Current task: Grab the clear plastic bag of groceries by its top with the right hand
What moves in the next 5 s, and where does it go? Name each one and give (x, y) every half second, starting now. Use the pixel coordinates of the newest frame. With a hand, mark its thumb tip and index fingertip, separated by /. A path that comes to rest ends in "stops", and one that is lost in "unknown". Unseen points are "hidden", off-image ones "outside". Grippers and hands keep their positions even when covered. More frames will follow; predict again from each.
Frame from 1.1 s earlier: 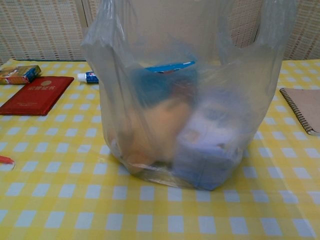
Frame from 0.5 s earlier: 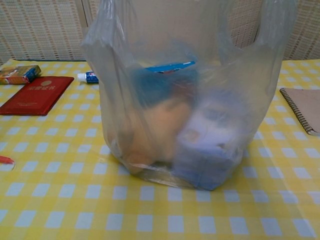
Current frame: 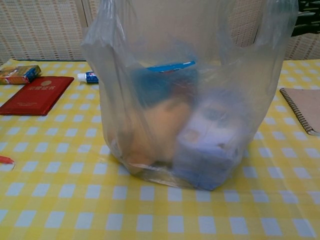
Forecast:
clear plastic bag of groceries: (184, 93) (179, 94) (174, 96) (170, 98) (169, 100) (167, 100) (164, 100) (159, 101) (153, 100) (147, 98) (141, 103)
black five-fingered robot hand: (319, 59)/(267, 0) (263, 64)/(203, 0) (214, 69)/(161, 4) (184, 67)/(133, 7) (160, 59)/(112, 4) (149, 40)/(99, 1) (130, 23)/(85, 0) (107, 17)/(69, 0) (95, 3)/(55, 0) outside outside

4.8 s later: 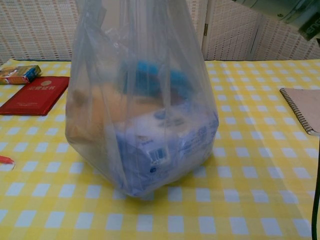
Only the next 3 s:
clear plastic bag of groceries: (141, 99) (141, 107) (154, 103) (162, 98) (162, 96) (174, 86) (197, 69)

